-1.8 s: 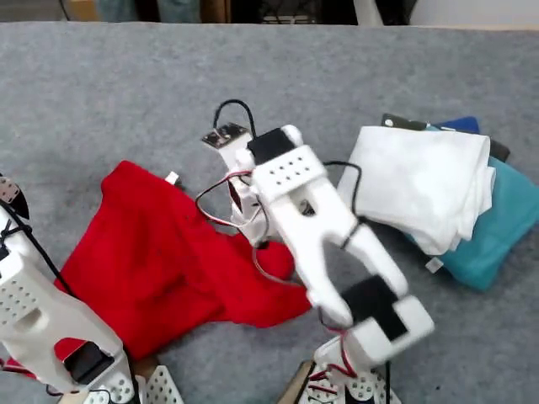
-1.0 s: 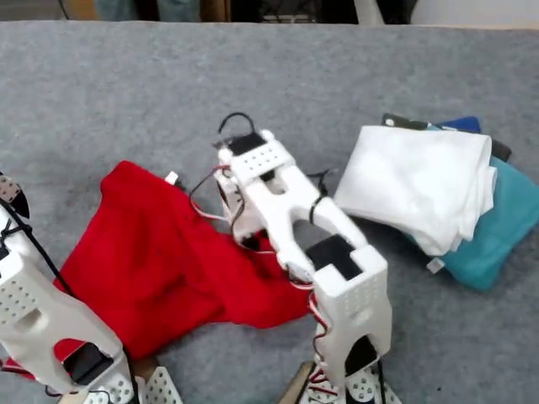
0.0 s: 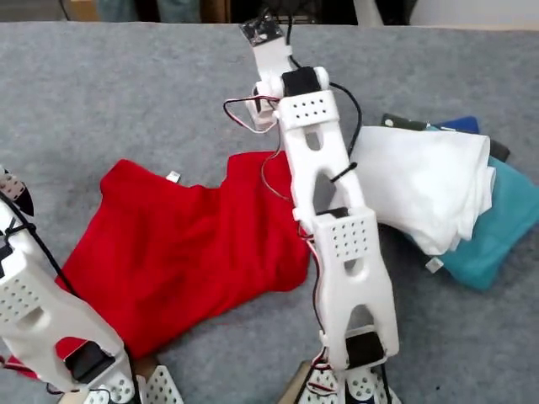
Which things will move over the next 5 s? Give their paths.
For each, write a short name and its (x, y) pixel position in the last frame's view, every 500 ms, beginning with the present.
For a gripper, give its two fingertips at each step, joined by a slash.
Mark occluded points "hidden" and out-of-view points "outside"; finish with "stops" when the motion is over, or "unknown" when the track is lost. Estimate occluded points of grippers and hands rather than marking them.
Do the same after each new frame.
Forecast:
red t-shirt: (170, 255) (170, 255) (170, 255) (170, 255) (170, 255) (171, 255) (171, 255) (169, 255) (169, 255) (168, 255) (169, 233)
left gripper: (22, 224)/(34, 215) (23, 228)/(41, 216) (25, 232)/(48, 217) (25, 234)/(51, 217) (25, 234)/(51, 217) (52, 204)/(85, 183) (116, 157)/(149, 140) (114, 173)/(141, 161) (107, 171)/(128, 163) (107, 172)/(124, 168) (106, 172)/(114, 168)
right gripper: (271, 120)/(291, 115) (281, 129)/(301, 124) (290, 137)/(312, 133) (289, 158)/(311, 154) (288, 163)/(307, 160) (296, 162)/(307, 160) (301, 161)/(309, 159) (301, 161)/(309, 159) (301, 161)/(309, 159) (301, 158)/(309, 157) (303, 130)/(312, 128)

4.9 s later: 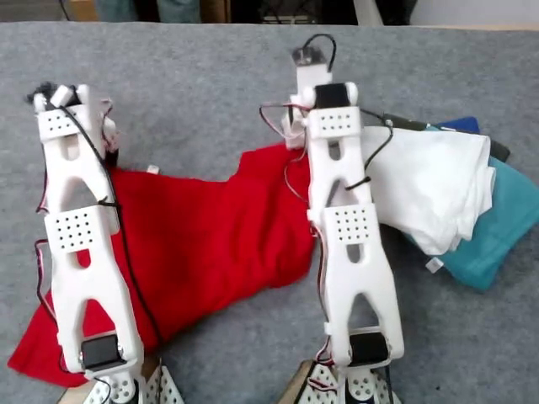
red t-shirt: (168, 252) (173, 155) (194, 130) (192, 183) (155, 187) (156, 199) (150, 219) (149, 226) stops
left gripper: (106, 172)/(114, 168) outside outside outside (17, 105)/(25, 102) (26, 157)/(35, 153) (21, 213)/(29, 208) (13, 246)/(20, 241) (11, 266)/(20, 261) (26, 244)/(36, 240) (44, 205)/(56, 201)
right gripper: (301, 148)/(309, 146) (313, 56)/(324, 55) (344, 0)/(360, 0) (313, 3)/(330, 1) (220, 34)/(231, 30) (229, 120)/(238, 115) (228, 214)/(236, 208) (243, 268)/(251, 261) (234, 254)/(246, 242) (217, 271)/(228, 255) (201, 289)/(211, 271)

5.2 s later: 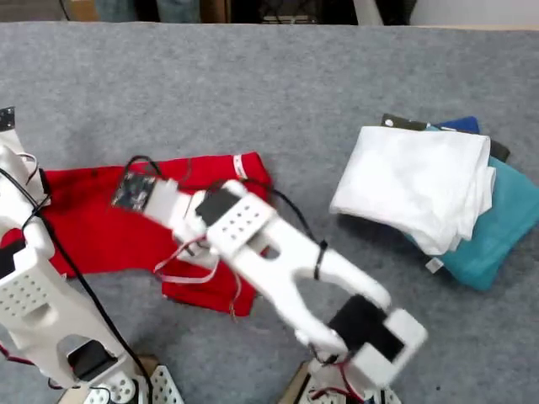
red t-shirt: (146, 227) (143, 230) (143, 230) (143, 229) (140, 225) (133, 212) (132, 211) (131, 211) (128, 211) (114, 211) (119, 210)
left gripper: (40, 207)/(51, 203) (21, 199)/(32, 194) (7, 205)/(18, 199) (0, 227)/(6, 221) (0, 224)/(6, 217) (0, 210)/(9, 202) (3, 208)/(13, 201) (7, 229)/(27, 215) (10, 243)/(36, 224) (8, 205)/(22, 195) (69, 178)/(77, 174)
right gripper: (205, 265)/(217, 248) (194, 300)/(204, 284) (217, 319)/(224, 303) (209, 314)/(213, 306) (206, 278)/(212, 271) (201, 202)/(209, 194) (196, 177)/(208, 166) (204, 179)/(217, 169) (222, 177)/(236, 167) (265, 127)/(282, 120) (339, 94)/(359, 92)

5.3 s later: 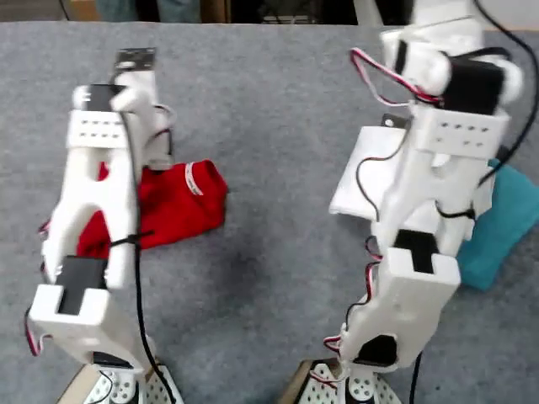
red t-shirt: (139, 210) (155, 208) (154, 208) (154, 209) (154, 210) (155, 213) stops
left gripper: (162, 172)/(170, 168) (218, 189)/(227, 187) outside outside outside outside outside outside outside (3, 202)/(12, 192) (75, 189)/(85, 183)
right gripper: (413, 91)/(434, 93) (425, 91)/(446, 94) (323, 133)/(340, 131) (221, 175)/(233, 167) (169, 208)/(178, 197) (183, 218)/(191, 209) (164, 197)/(174, 186) (178, 203)/(188, 192) (193, 208)/(202, 198) (204, 213)/(213, 205) (212, 192)/(222, 185)

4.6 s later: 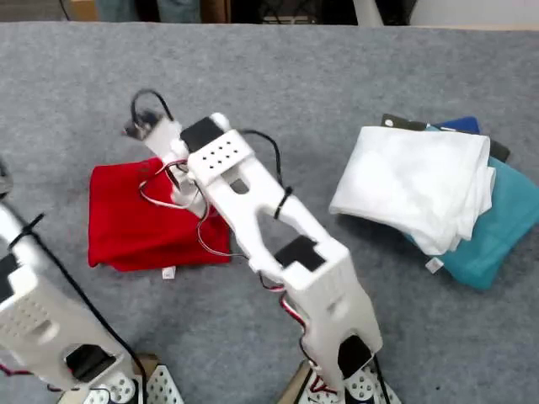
red t-shirt: (157, 214) (157, 212) (159, 211) (159, 212) (158, 212) (159, 213) (161, 205) (225, 167) (382, 149) (418, 176) (434, 187)
left gripper: (3, 202)/(12, 192) (93, 185)/(103, 181) (95, 185)/(106, 181) (78, 156)/(90, 151) (22, 167)/(33, 162) (10, 189)/(20, 183) (12, 201)/(21, 196) (12, 201)/(21, 196) (23, 202)/(35, 197) (77, 205)/(103, 201) (111, 220)/(129, 217)
right gripper: (203, 215)/(212, 206) (214, 187)/(224, 179) (221, 171)/(232, 165) (210, 143)/(222, 134) (181, 190)/(201, 180) (175, 210)/(191, 202) (181, 200)/(192, 195) (243, 152)/(252, 149) (395, 125)/(405, 126) (455, 159)/(463, 165) (426, 198)/(442, 203)

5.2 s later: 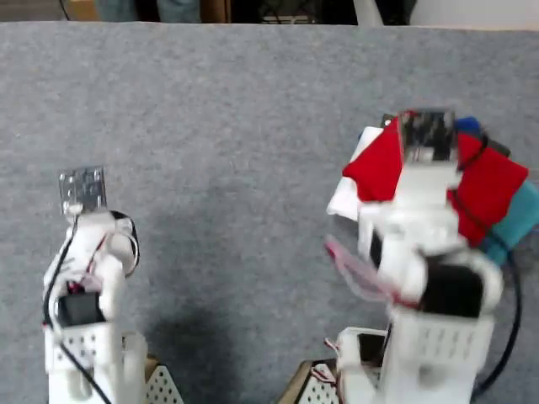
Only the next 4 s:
left gripper: (118, 229)/(129, 227) (115, 241)/(125, 238) (116, 251)/(127, 248) stops
right gripper: (392, 215)/(413, 217) (351, 251)/(364, 249) (348, 266)/(360, 265) (347, 273)/(359, 271) stops

